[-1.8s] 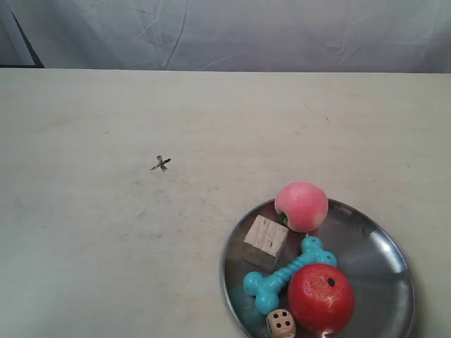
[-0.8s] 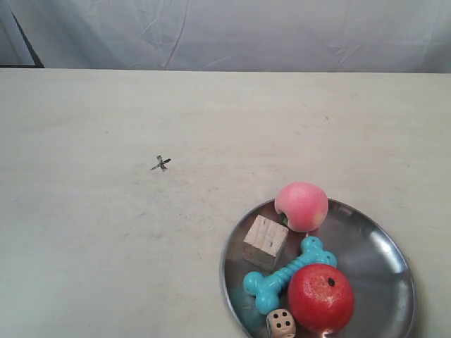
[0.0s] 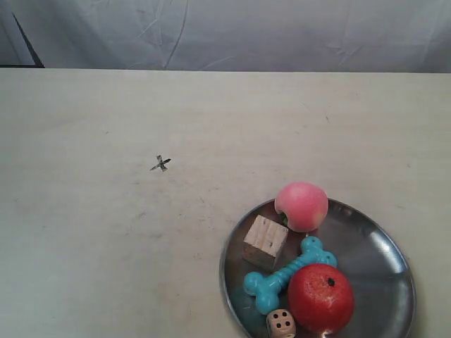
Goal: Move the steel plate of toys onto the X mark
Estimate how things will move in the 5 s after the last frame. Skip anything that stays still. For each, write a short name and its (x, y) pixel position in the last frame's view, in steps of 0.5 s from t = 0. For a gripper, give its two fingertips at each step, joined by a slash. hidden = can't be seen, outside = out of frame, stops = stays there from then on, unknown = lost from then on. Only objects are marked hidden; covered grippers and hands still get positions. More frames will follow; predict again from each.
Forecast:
robot's left gripper: outside (181, 150)/(181, 150) (184, 167)/(184, 167) (206, 239)/(207, 239) (207, 226)/(226, 222) (212, 253)/(233, 248) (217, 251)/(238, 244) (224, 257)/(245, 249) (225, 252)/(246, 244) (234, 264)/(256, 257) (243, 265)/(245, 264)
robot's right gripper: outside (425, 194)/(425, 194) (422, 233)/(422, 233) (425, 243)/(432, 246) (408, 239)/(444, 255) (408, 236)/(444, 252) (405, 246)/(439, 266) (412, 256)/(435, 270) (403, 282)/(424, 297) (397, 276)/(418, 291) (410, 280)/(416, 283)

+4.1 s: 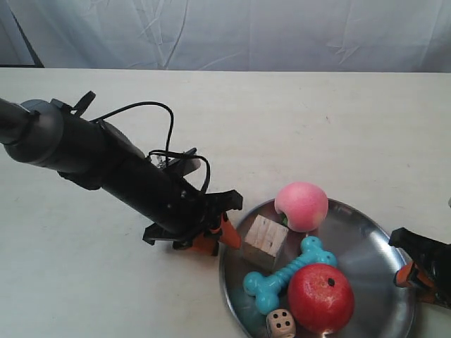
steel plate of toys: (318, 274) (318, 272) (318, 270) (319, 268) (316, 262) (302, 253) (291, 240) (285, 224) (268, 214) (229, 193) (183, 172)
robot's left gripper: (225, 252)/(246, 244) (236, 266)/(259, 260) (243, 264)/(246, 263) (243, 256)/(246, 256) (242, 247)/(245, 246) (229, 236)/(231, 236) (216, 222)/(219, 222) (213, 213)/(216, 212) (199, 202)/(201, 201) (164, 185)/(167, 184) (120, 165)/(123, 164)
robot's right gripper: (399, 279)/(420, 294) (398, 276)/(419, 291) (410, 280)/(415, 283) (405, 281)/(409, 283) (399, 272)/(402, 274) (385, 253)/(388, 255) (370, 237)/(372, 238) (365, 219)/(367, 220) (351, 210)/(353, 211) (304, 189)/(306, 190) (254, 158)/(256, 159)

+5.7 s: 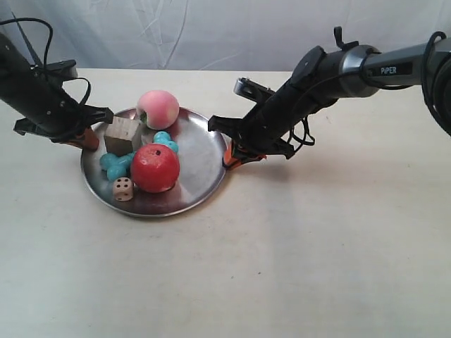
steel plate of toys: (154, 161) (151, 162) (147, 164) (146, 165) (148, 168) stops
robot's left gripper: (101, 148)/(105, 148) (97, 140)/(105, 140) (92, 143)/(103, 144) (89, 147)/(101, 148) (87, 151)/(105, 153) (86, 153)/(105, 155) (70, 130)/(89, 133) (50, 67)/(50, 67) outside outside outside
robot's right gripper: (220, 166)/(222, 166) (209, 170)/(222, 173) (204, 172)/(219, 176) (206, 169)/(220, 172) (207, 168)/(222, 171) (207, 167)/(228, 170) (223, 158)/(250, 158) (254, 128)/(255, 128) (326, 99)/(327, 99) (344, 115)/(344, 115) outside

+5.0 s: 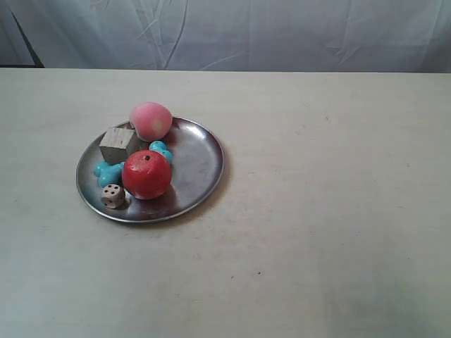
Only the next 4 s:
robot's right gripper: outside outside (446, 246)/(446, 246) stops

